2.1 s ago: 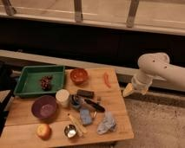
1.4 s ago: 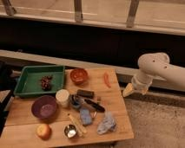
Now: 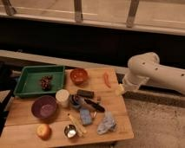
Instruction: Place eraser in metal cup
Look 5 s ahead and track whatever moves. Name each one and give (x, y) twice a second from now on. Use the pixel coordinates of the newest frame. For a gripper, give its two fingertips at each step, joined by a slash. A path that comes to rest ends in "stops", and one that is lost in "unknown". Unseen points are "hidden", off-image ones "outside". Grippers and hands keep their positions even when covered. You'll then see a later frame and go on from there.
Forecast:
robot's right gripper: (118, 95)/(135, 90) (99, 92)/(114, 84) (96, 91)/(111, 83) (88, 93)/(102, 84) (84, 92)/(96, 81) (86, 92)/(96, 80) (85, 91)/(95, 80) (86, 92)/(95, 81) (84, 97)/(93, 87) (81, 98)/(90, 89) (84, 95)/(88, 92)

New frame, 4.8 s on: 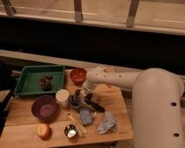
black rectangular eraser: (84, 94) (86, 91) (89, 88) (86, 86) (81, 84) (76, 86) (73, 91) (69, 102) (67, 111) (66, 118) (65, 124)
robot's right gripper: (82, 97)/(88, 91) (86, 92)/(87, 91) (91, 87)/(91, 86) (94, 85)/(94, 84) (84, 84)/(84, 83) (76, 87)/(77, 86) (76, 88)/(76, 87) (72, 103)/(72, 101) (67, 113)/(67, 112) (67, 115)/(67, 114) (67, 122)/(67, 121)

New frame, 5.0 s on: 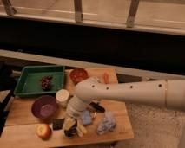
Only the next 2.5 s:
black rectangular eraser: (65, 124) (65, 128) (66, 130) (67, 130) (68, 130) (69, 130)
robot's right gripper: (67, 122)/(67, 121) (67, 131)/(68, 123) (67, 138)/(69, 120) (69, 137)/(72, 119) (71, 133)/(74, 115) (79, 115)/(83, 98)

